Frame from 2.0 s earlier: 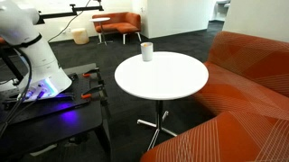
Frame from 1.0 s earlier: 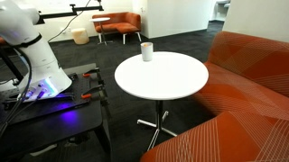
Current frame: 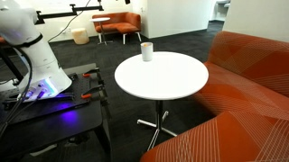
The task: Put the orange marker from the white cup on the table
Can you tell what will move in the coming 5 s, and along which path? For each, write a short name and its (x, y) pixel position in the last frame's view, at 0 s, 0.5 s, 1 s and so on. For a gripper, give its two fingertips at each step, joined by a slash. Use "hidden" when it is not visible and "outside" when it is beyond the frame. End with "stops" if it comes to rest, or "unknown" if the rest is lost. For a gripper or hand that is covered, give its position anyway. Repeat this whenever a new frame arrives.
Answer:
gripper: (129, 3)/outside (130, 8)/(117, 3) (133, 11)/(118, 7) (135, 12)/(119, 9) (133, 11)/(118, 8) (128, 10)/(113, 8) (136, 14)/(122, 16) (140, 20)/(127, 23) (142, 24)/(129, 26) (143, 25)/(130, 27) (147, 31)/(134, 33)

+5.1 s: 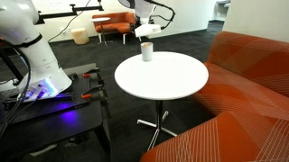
gripper: (147, 31)/(135, 34) (148, 35)/(136, 37) (148, 36)/(137, 38) (148, 38)/(137, 40) (147, 41)/(138, 42) (148, 41)/(140, 43) (149, 43)/(142, 44) (149, 45)/(143, 46) stops

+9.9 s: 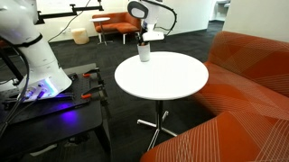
orange marker: (144, 52) (144, 52) (144, 51) (146, 46) (146, 38) (143, 34) (141, 33) (146, 33) (154, 36) (162, 39) (161, 42)
gripper: (145, 46)/(140, 46) (144, 46)/(142, 47) (146, 45)/(144, 46) (148, 40)/(146, 40) (148, 30)/(145, 31) (143, 23)/(140, 23) (140, 26)/(137, 26) (147, 24)/(144, 25) (160, 23)/(157, 24) (166, 30)/(163, 31) (164, 35)/(161, 35)

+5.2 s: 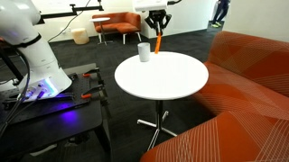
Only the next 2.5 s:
orange marker: (158, 43) (159, 47) (159, 55) (160, 62) (163, 68) (163, 68)
gripper: (162, 35)/(159, 35) (163, 40)/(160, 39) (163, 49)/(160, 48) (165, 55)/(161, 55) (171, 55)/(160, 53) (173, 50)/(160, 48)

